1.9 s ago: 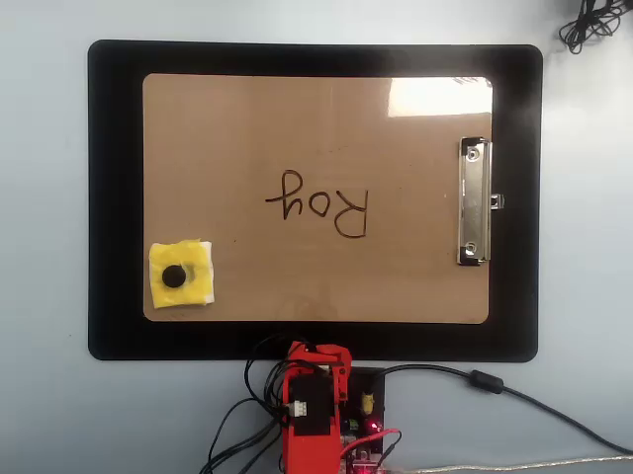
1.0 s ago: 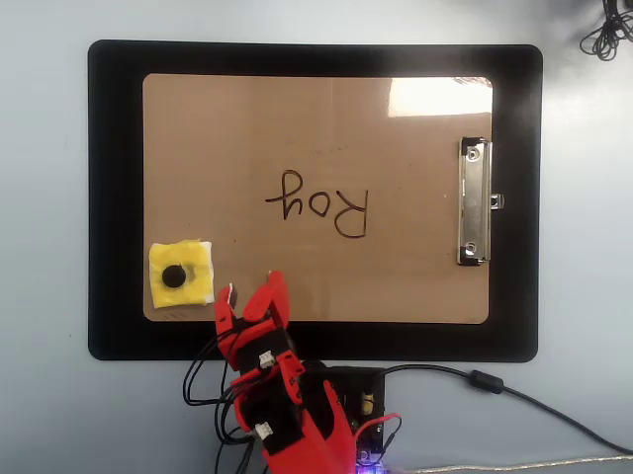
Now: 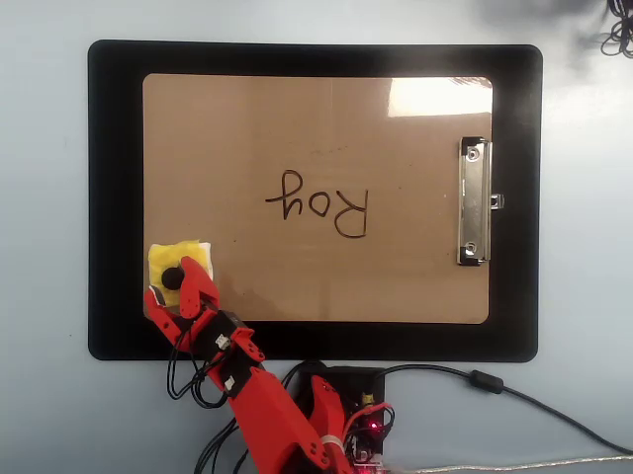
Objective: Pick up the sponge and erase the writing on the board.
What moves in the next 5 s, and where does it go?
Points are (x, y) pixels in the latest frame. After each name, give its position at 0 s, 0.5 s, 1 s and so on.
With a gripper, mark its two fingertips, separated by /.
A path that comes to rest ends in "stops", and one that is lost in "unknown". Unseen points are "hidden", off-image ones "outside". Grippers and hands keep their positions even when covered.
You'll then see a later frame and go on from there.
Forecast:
yellow sponge with black knob: (180, 275) (178, 276) (208, 263) (303, 243) (373, 232) (370, 226) (344, 264) (340, 269) (349, 212) (369, 208) (371, 227)
red robot gripper: (151, 287)/(184, 257) (156, 279)/(180, 256) (189, 261)/(215, 245) (289, 232)/(318, 231) (365, 214)/(393, 224) (362, 208)/(389, 216) (337, 247)/(362, 252) (334, 246)/(355, 250) (345, 187)/(363, 190) (368, 182)/(385, 186) (370, 201)/(388, 206)

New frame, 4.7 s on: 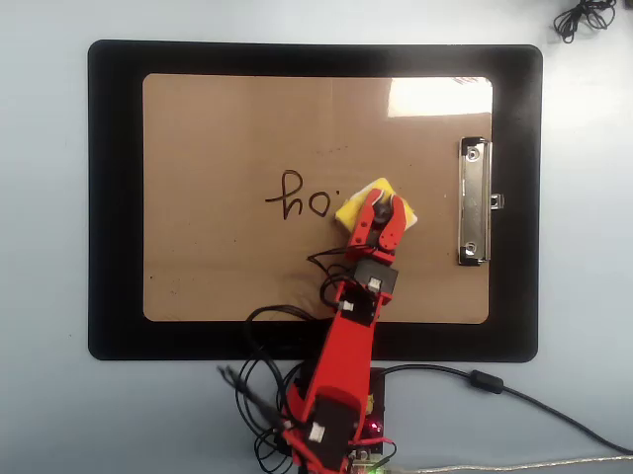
yellow sponge with black knob: (377, 216) (367, 234) (356, 252) (349, 242) (345, 213) (338, 190) (322, 188) (314, 252) (308, 229) (292, 193) (289, 224)
red robot gripper: (377, 190)/(395, 195) (366, 208)/(383, 213) (355, 227)/(372, 232) (348, 217)/(364, 221) (342, 187)/(359, 191) (334, 163)/(352, 166) (316, 161)/(334, 163) (308, 227)/(324, 229) (300, 205)/(319, 206) (282, 167)/(301, 166) (278, 199)/(296, 198)

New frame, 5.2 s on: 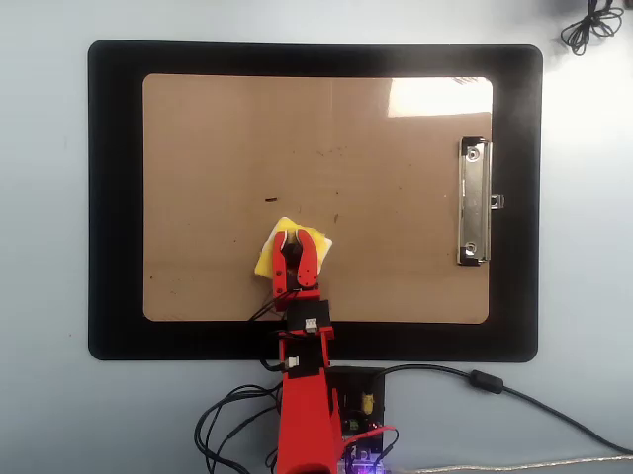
yellow sponge with black knob: (293, 255) (281, 190) (269, 199) (280, 253) (329, 229) (351, 181) (332, 249) (271, 213) (210, 253) (174, 278) (176, 279)
red robot gripper: (282, 231)/(300, 230) (269, 167)/(287, 165) (256, 175)/(274, 173) (266, 230)/(285, 227) (325, 204)/(344, 207) (349, 153)/(366, 157) (328, 223)/(346, 226) (258, 191)/(278, 187) (189, 236)/(206, 226) (169, 274)/(185, 263) (224, 302)/(242, 295)

